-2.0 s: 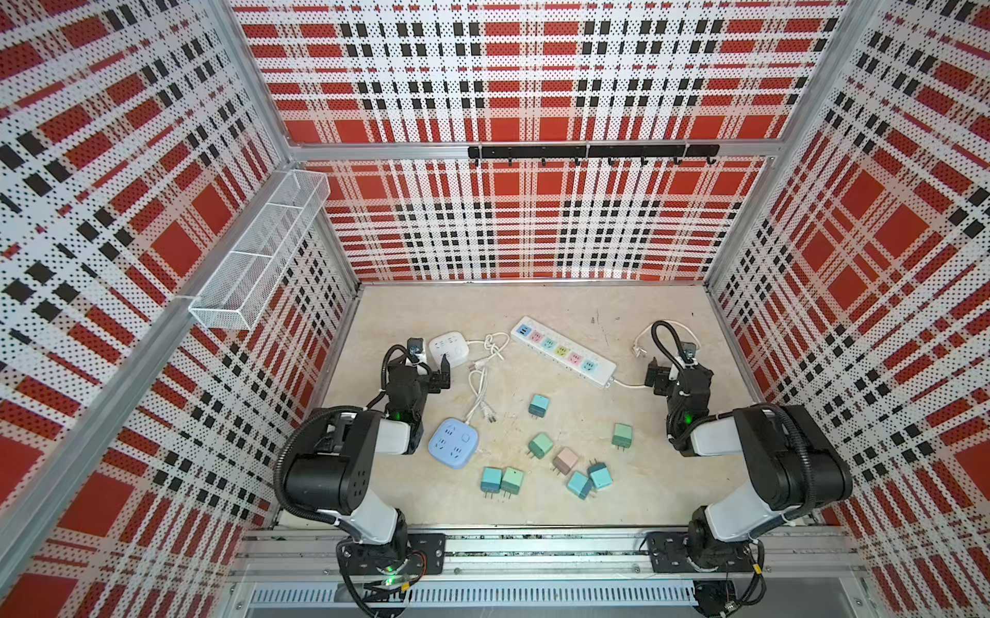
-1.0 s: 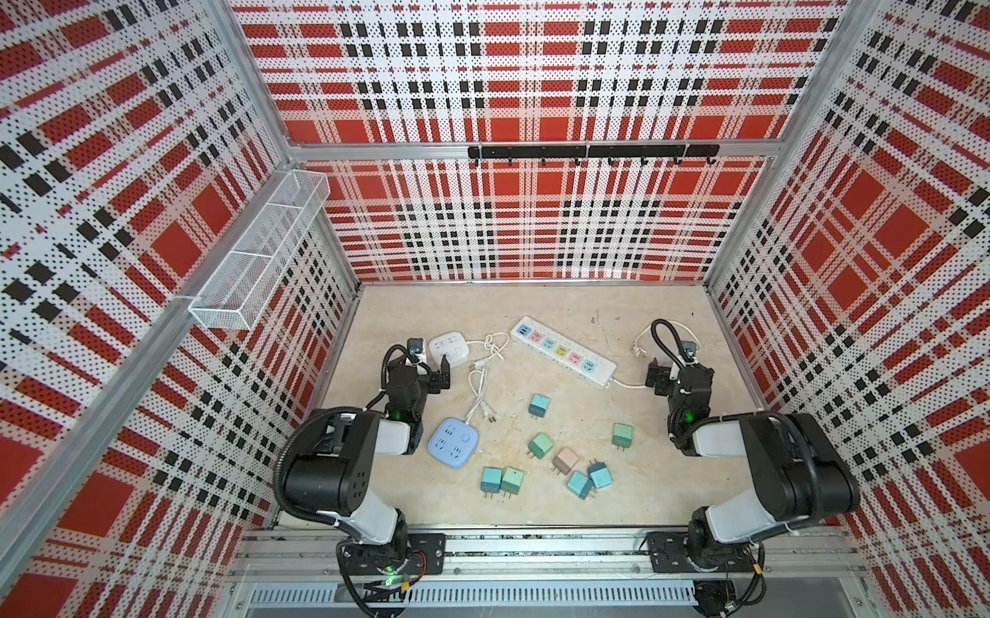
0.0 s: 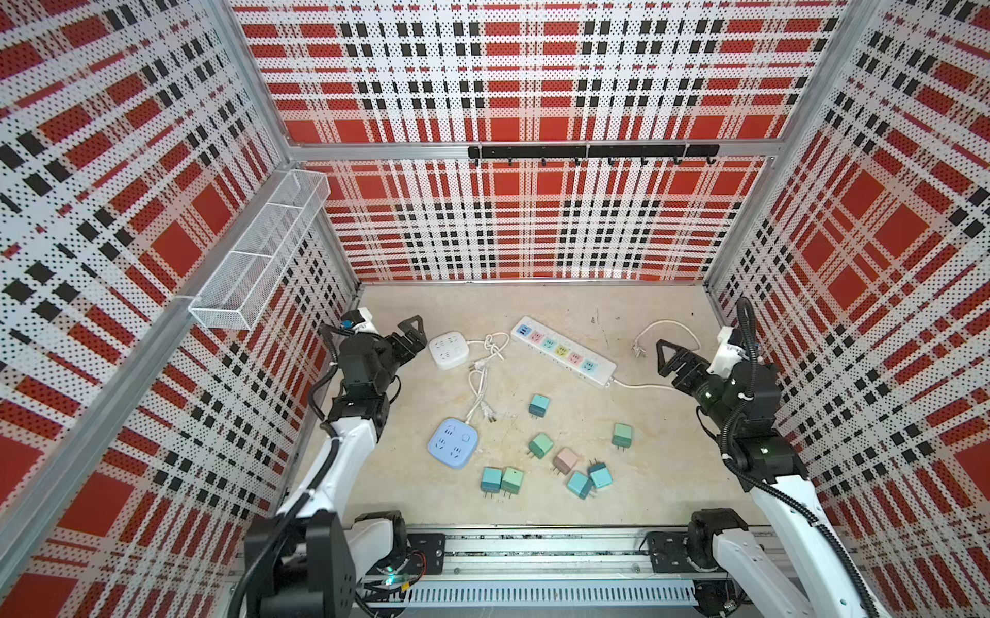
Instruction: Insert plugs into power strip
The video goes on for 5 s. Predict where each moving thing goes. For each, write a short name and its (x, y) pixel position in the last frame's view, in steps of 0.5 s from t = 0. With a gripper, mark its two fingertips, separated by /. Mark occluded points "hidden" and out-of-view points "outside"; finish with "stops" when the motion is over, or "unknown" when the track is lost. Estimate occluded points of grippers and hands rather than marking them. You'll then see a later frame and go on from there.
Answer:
white power strip with colored sockets: (563, 351) (563, 351) (563, 351) (563, 351) (563, 351) (565, 355) (570, 366) (574, 377) (572, 379) (572, 380) (572, 395)
robot's left gripper: (394, 338)/(422, 319) (459, 319)/(490, 310) (507, 305)/(539, 303) (508, 312)/(537, 310) (513, 326)/(539, 323) (518, 333)/(543, 332) (517, 360)/(544, 360) (523, 374)/(552, 376) (529, 326)/(559, 327) (529, 351)/(557, 353) (523, 374)/(550, 377)
robot's right gripper: (657, 343)/(686, 358) (615, 365)/(636, 377) (600, 364)/(620, 376) (596, 351)/(616, 363) (594, 356)/(615, 368) (596, 361)/(616, 373) (603, 360)/(624, 373) (605, 359)/(628, 372) (605, 342)/(629, 353) (595, 351)/(618, 361) (585, 368)/(609, 375)

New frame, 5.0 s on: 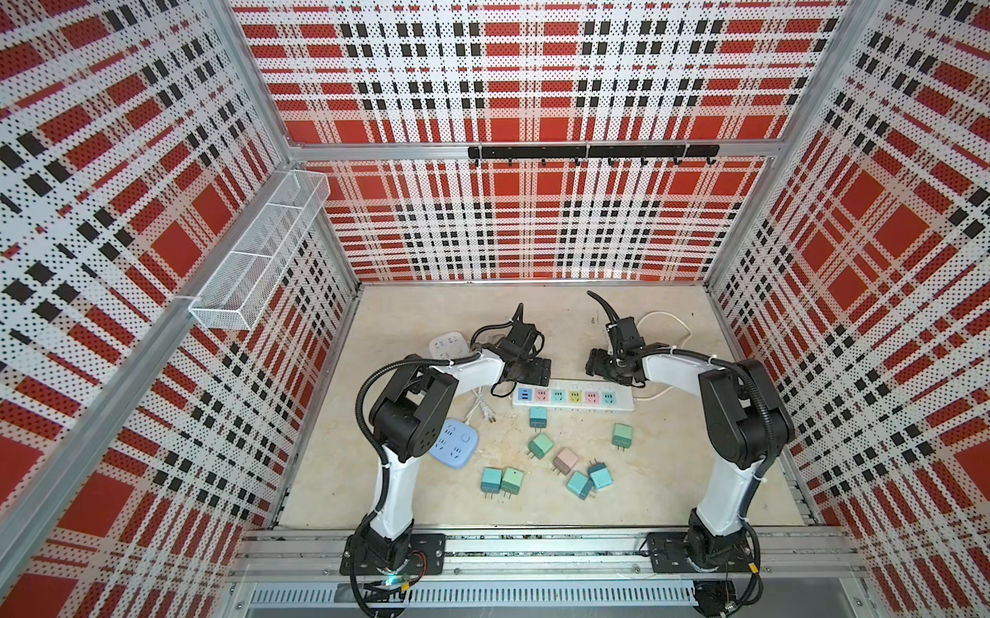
green plug cube: (622, 436) (622, 437) (622, 437) (622, 437) hidden hidden hidden hidden (585, 414) (572, 421) (558, 426)
robot's left gripper: (523, 372)/(551, 375) (515, 385)/(544, 388) (468, 381)/(506, 386) (419, 418)/(458, 417) (414, 422)/(454, 420) (417, 422)/(456, 421) (423, 422)/(463, 424) (426, 422)/(467, 424) (466, 417)/(499, 429) (509, 428)/(534, 451) (528, 426)/(552, 448)
robot's right gripper: (586, 366)/(609, 374) (593, 375)/(619, 383) (618, 403)/(649, 411) (618, 438)/(649, 445) (605, 439)/(635, 443) (605, 440)/(628, 442) (607, 437)/(624, 439) (594, 431)/(611, 430) (574, 418)/(590, 410) (561, 430)/(575, 416) (548, 440)/(562, 422)

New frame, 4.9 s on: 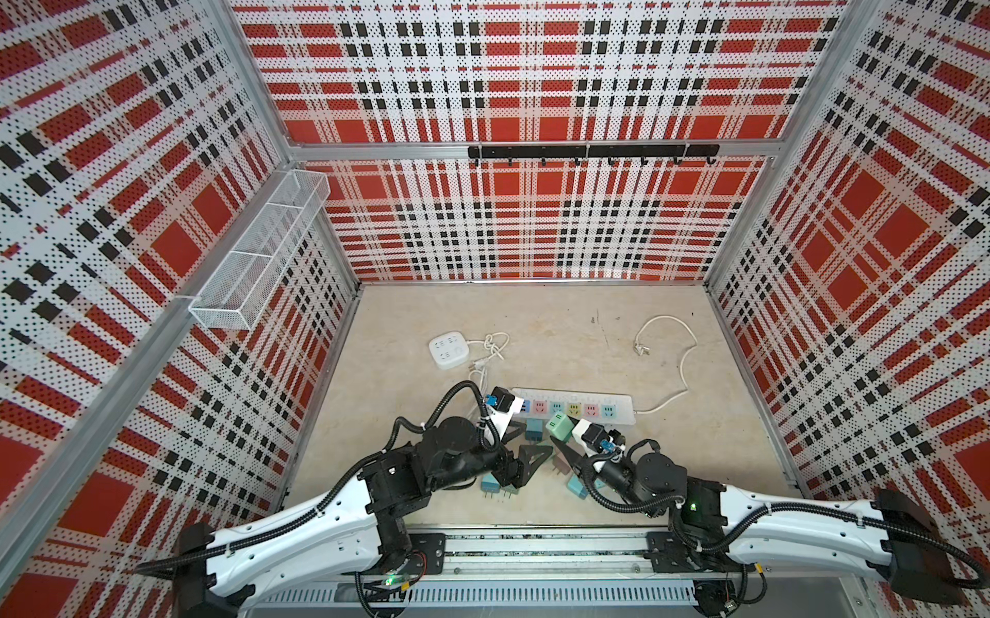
green plug cube: (560, 425) (549, 431) (547, 431) (531, 413) (515, 420) (544, 444) (577, 424) (603, 407) (612, 402) stops
robot's left gripper: (526, 428)/(552, 451) (536, 428)/(556, 445) (546, 432)/(557, 442) (538, 418)/(547, 425) (510, 411)/(519, 420) (547, 439)/(553, 454) (579, 427)/(582, 441) (608, 402)/(610, 414) (614, 400)/(614, 413) stops
robot's right gripper: (551, 438)/(564, 421) (541, 446)/(553, 428) (537, 450)/(549, 431) (540, 447)/(571, 410) (636, 378)/(683, 379) (651, 382)/(692, 393) (656, 381)/(696, 395) (660, 380)/(696, 397) stops

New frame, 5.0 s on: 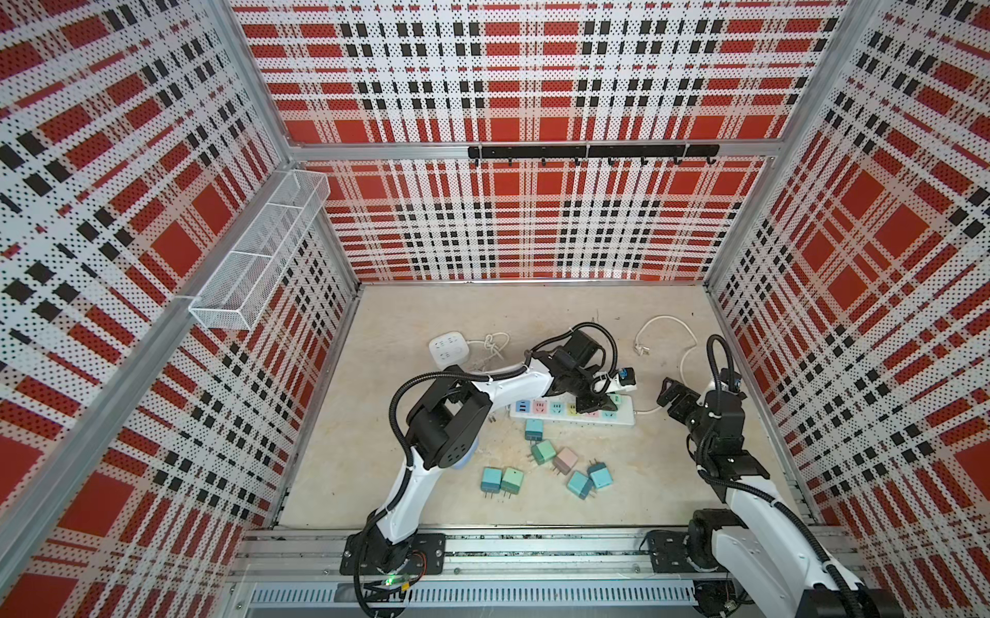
robot's left gripper: (616, 398)/(616, 410) (617, 400)/(617, 412) (629, 410)/(632, 422) (620, 393)/(625, 403) (620, 396)/(625, 406) (617, 393)/(626, 415) (619, 371)/(634, 412) (511, 386)/(548, 416) (446, 408)/(488, 422) stops
robot's right gripper: (667, 379)/(700, 399) (666, 380)/(699, 399) (666, 379)/(699, 398) (667, 380)/(699, 399) (667, 379)/(699, 398) (667, 379)/(700, 398) (666, 379)/(698, 398) (663, 379)/(695, 397) (622, 389)/(648, 398) (584, 439)/(615, 436) (593, 471)/(623, 466)

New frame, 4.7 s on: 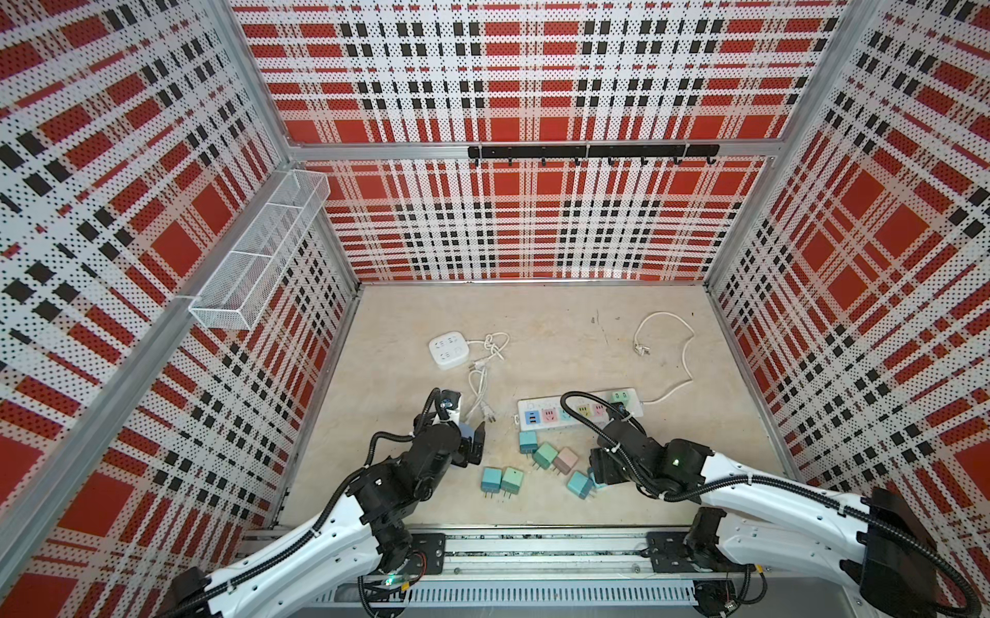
robot's right gripper: (591, 460)/(622, 455) (590, 475)/(620, 469) (595, 469)/(627, 464) (608, 456)/(637, 458) (600, 469)/(631, 470) (583, 473)/(607, 474) (571, 456)/(596, 457) (596, 432)/(635, 436) (586, 449)/(624, 449) (584, 460)/(613, 459) (587, 461)/(617, 460)

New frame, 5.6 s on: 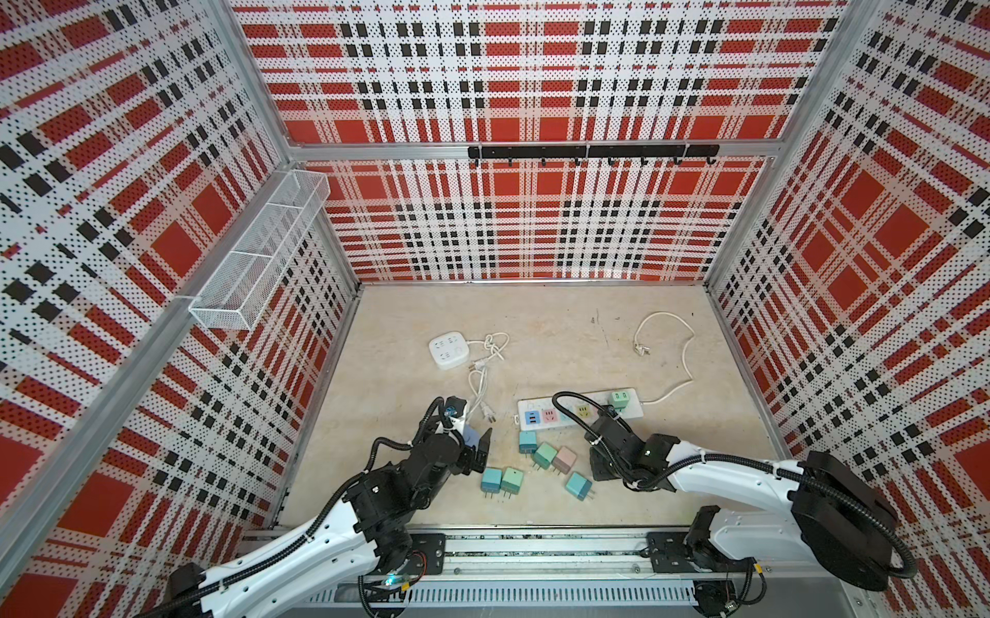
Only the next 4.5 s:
light teal plug cube: hidden hidden (600, 417) (591, 404) (578, 411) (565, 419) (560, 422) (556, 426) (548, 422) (537, 413)
robot's left gripper: (450, 416)/(491, 431) (450, 416)/(491, 431) (457, 396)/(496, 404) (514, 409)/(545, 428) (538, 413)/(569, 435) (544, 413)/(571, 431) (556, 415)/(575, 428) (562, 418)/(572, 424) (551, 404)/(560, 411) (538, 399)/(547, 408)
robot's right gripper: (592, 461)/(608, 459) (592, 455)/(609, 453) (588, 421)/(604, 416) (581, 408)/(596, 398) (565, 424)/(577, 407) (556, 432)/(565, 414) (551, 440)/(560, 420) (550, 440)/(562, 416) (560, 436)/(588, 397) (612, 377)/(652, 374)

